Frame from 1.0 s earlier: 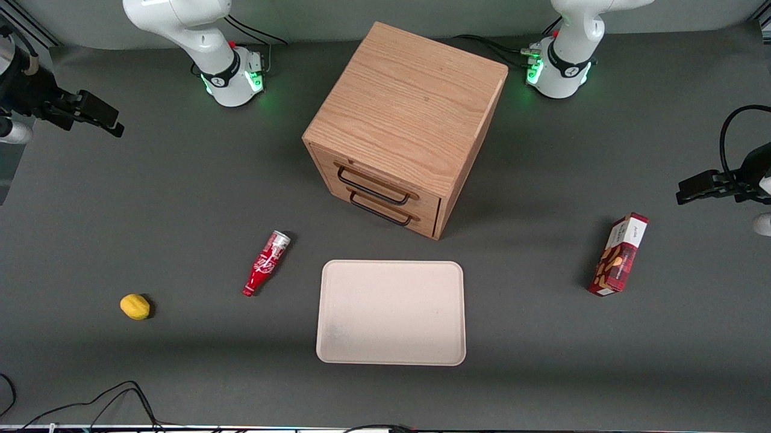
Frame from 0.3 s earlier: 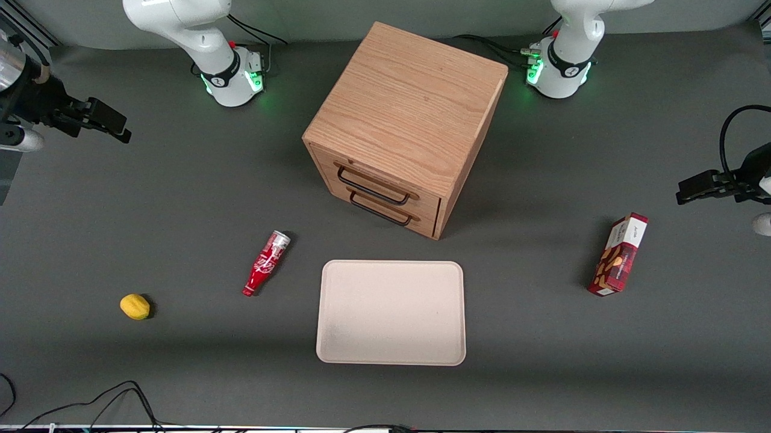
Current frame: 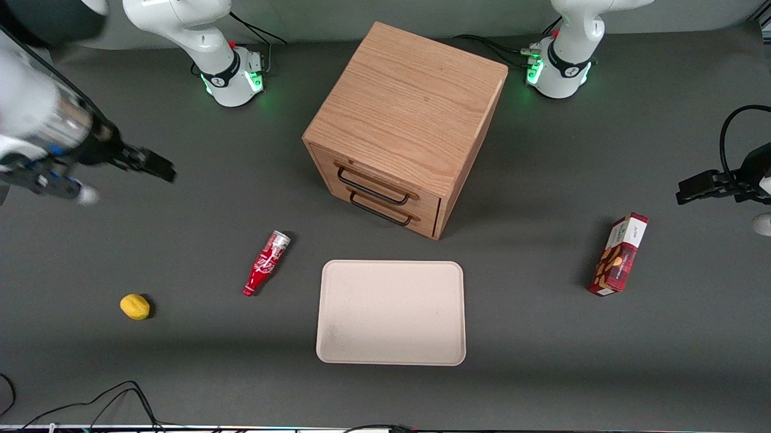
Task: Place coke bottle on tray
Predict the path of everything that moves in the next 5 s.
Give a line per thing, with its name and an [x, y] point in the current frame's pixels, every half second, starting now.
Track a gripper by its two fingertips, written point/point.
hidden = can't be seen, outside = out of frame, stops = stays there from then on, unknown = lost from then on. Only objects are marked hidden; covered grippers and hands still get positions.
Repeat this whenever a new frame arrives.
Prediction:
red coke bottle: [267, 262] [267, 262] [267, 262] [268, 262] [266, 264] [237, 268] [256, 274] [293, 281] [330, 288] [341, 295] [337, 304]
gripper: [132, 167]/[173, 178] [228, 230]/[257, 250] [256, 246]/[281, 265] [265, 247]/[286, 264] [270, 252]/[283, 262] [243, 253]/[260, 263] [258, 262]/[280, 268] [329, 269]/[349, 269] [335, 276]/[353, 275] [332, 281]/[350, 280] [331, 295]/[349, 294]

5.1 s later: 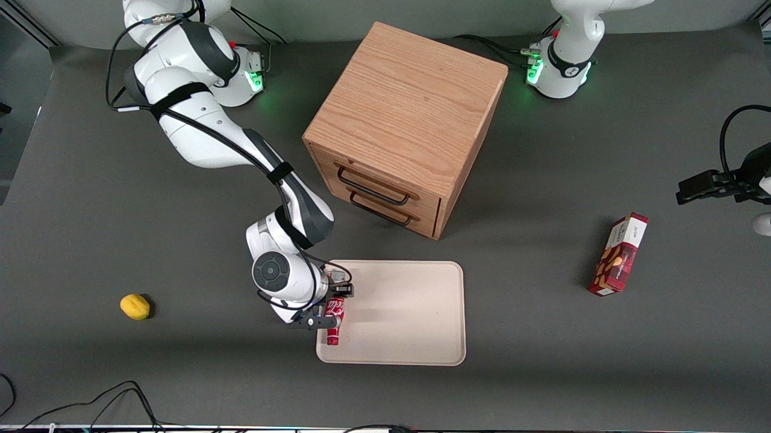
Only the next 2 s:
gripper: [330, 296]/[347, 295] [328, 295]/[352, 294] [324, 296]/[356, 294] [273, 312]/[312, 311] [109, 200]/[160, 207]

